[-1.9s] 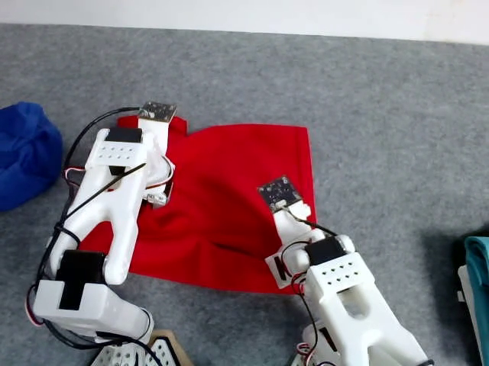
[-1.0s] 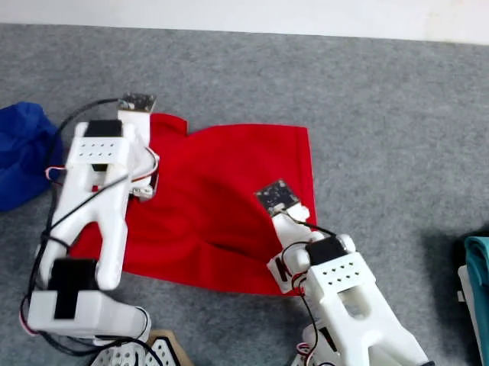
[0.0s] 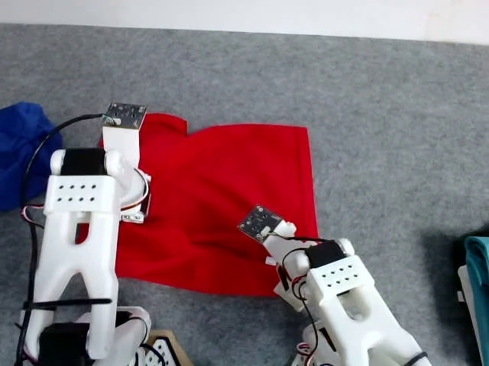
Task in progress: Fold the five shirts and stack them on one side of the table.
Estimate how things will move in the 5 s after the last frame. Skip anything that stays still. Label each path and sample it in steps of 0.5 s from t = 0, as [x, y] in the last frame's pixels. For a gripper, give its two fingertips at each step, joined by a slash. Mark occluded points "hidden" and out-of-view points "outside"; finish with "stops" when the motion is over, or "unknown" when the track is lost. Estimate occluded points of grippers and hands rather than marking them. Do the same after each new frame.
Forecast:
red shirt: [199, 207] [197, 204] [190, 190] [178, 173] [165, 176] [151, 184] [144, 165] [142, 133] [148, 190] [142, 195] [151, 179]
left gripper: [109, 229]/[102, 230] [104, 222]/[97, 223] [87, 198]/[79, 199] [59, 140]/[49, 146] [34, 121]/[27, 129] [10, 112]/[8, 123] [0, 68]/[0, 81] [0, 54]/[0, 67] outside [0, 107]/[0, 120] [20, 72]/[16, 82]
right gripper: [290, 278]/[297, 271] [290, 270]/[298, 264] [299, 236]/[307, 229] [305, 197]/[314, 186] [301, 171]/[311, 156] [296, 149]/[306, 129] [289, 107]/[298, 92] [298, 88]/[308, 75] [335, 143]/[344, 121] [314, 141]/[324, 123] [283, 117]/[292, 105]

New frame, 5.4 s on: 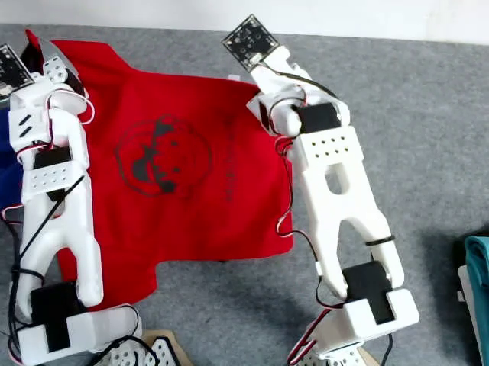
red shirt: [162, 166] [161, 195] [157, 217] [155, 224] stops
left gripper: [40, 38]/[31, 43] [64, 115]/[56, 120] [80, 184]/[72, 189] [86, 225]/[77, 230] [119, 231]/[78, 242] [114, 218]/[66, 240] [95, 218]/[62, 240] [92, 229]/[69, 243] [90, 240]/[76, 246] [89, 241]/[79, 244] [92, 244]/[82, 247]
right gripper: [260, 97]/[267, 90] [258, 136]/[266, 129] [266, 190]/[274, 184] [273, 221]/[281, 214] [273, 226]/[294, 203] [271, 222]/[304, 191] [267, 219]/[299, 192] [261, 219]/[290, 195] [255, 219]/[282, 199] [253, 219]/[277, 200] [252, 220]/[277, 202]

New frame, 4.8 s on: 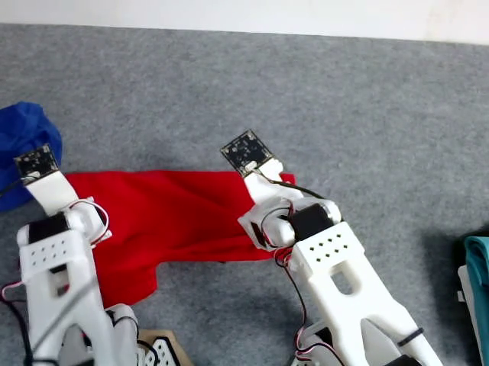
left gripper: [90, 238]/[80, 241] [95, 253]/[86, 255] [90, 246]/[81, 248] [86, 239]/[76, 241] [76, 206]/[66, 209] [72, 210]/[63, 212] [59, 177]/[50, 180] [69, 190]/[60, 191] [89, 200]/[79, 200] [109, 210]/[99, 208] [106, 243]/[97, 242]
right gripper: [252, 219]/[277, 201] [253, 223]/[277, 204] [253, 223]/[277, 204] [253, 223]/[277, 204] [253, 223]/[277, 204] [251, 220]/[276, 203] [251, 220]/[276, 203] [251, 220]/[275, 203] [250, 222]/[273, 207] [249, 223]/[270, 210] [247, 227]/[267, 215]

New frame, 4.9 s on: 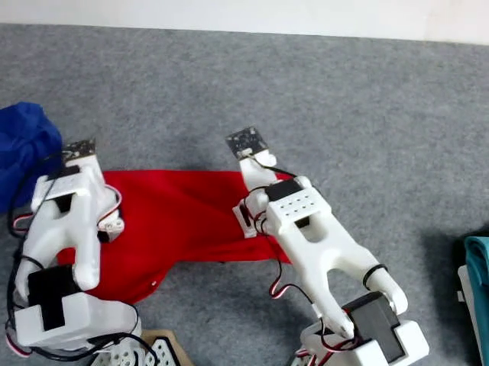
red shirt: [154, 227] [154, 228] [154, 228] [154, 228] [154, 228] [154, 229] [154, 230] [152, 232] [155, 229] [161, 224] [166, 221]
left gripper: [109, 242]/[99, 241] [95, 246]/[86, 246] [83, 231]/[74, 230] [76, 252]/[67, 253] [86, 288]/[73, 293] [97, 291]/[70, 302] [109, 294]/[67, 311] [72, 302]/[64, 306] [67, 255]/[59, 259] [67, 224]/[59, 229] [69, 205]/[61, 210]
right gripper: [248, 226]/[269, 213] [243, 233]/[261, 221] [249, 230]/[267, 219] [248, 233]/[266, 222] [248, 233]/[266, 222] [248, 233]/[266, 222] [248, 233]/[266, 222] [248, 233]/[266, 222] [248, 233]/[266, 222] [247, 233]/[265, 222] [237, 236]/[255, 224]

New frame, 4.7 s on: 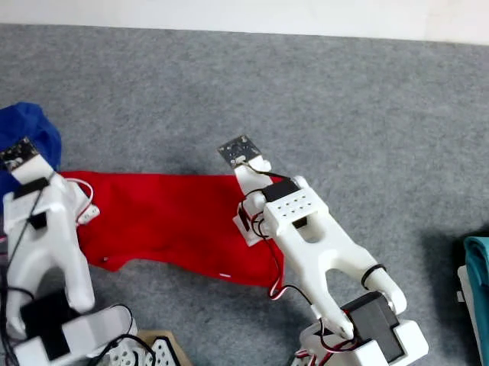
left gripper: [67, 212]/[60, 217] [71, 200]/[63, 205] [69, 193]/[61, 198] [52, 201]/[44, 206] stops
right gripper: [247, 233]/[265, 222] [231, 238]/[249, 225] [205, 245]/[221, 230] [146, 260]/[159, 239] [126, 266]/[137, 245] [114, 262]/[126, 242] [108, 270]/[120, 249] [108, 266]/[121, 244] [110, 258]/[124, 237] [112, 251]/[127, 230] [119, 261]/[132, 243]

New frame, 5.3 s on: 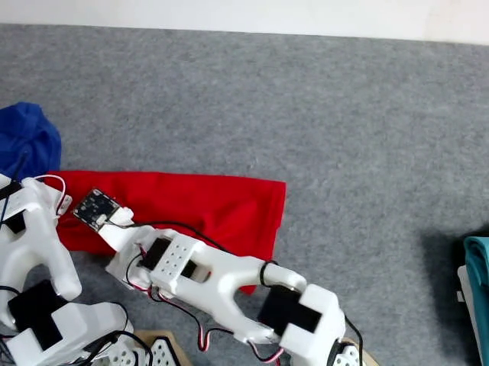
left gripper: [51, 204]/[44, 210] [51, 204]/[44, 210] [51, 204]/[44, 210] [52, 205]/[44, 210] [64, 169]/[47, 197] [54, 153]/[30, 196] [64, 151]/[30, 198] [104, 172]/[54, 205] [127, 184]/[69, 209] stops
right gripper: [119, 261]/[129, 247] [120, 238]/[128, 230] [122, 213]/[130, 204] [117, 172]/[125, 166] [135, 212]/[151, 194] [148, 224]/[165, 205] [170, 242]/[188, 222] [206, 271]/[224, 251] [233, 277]/[252, 258] [247, 249]/[268, 234] [261, 222]/[284, 209]

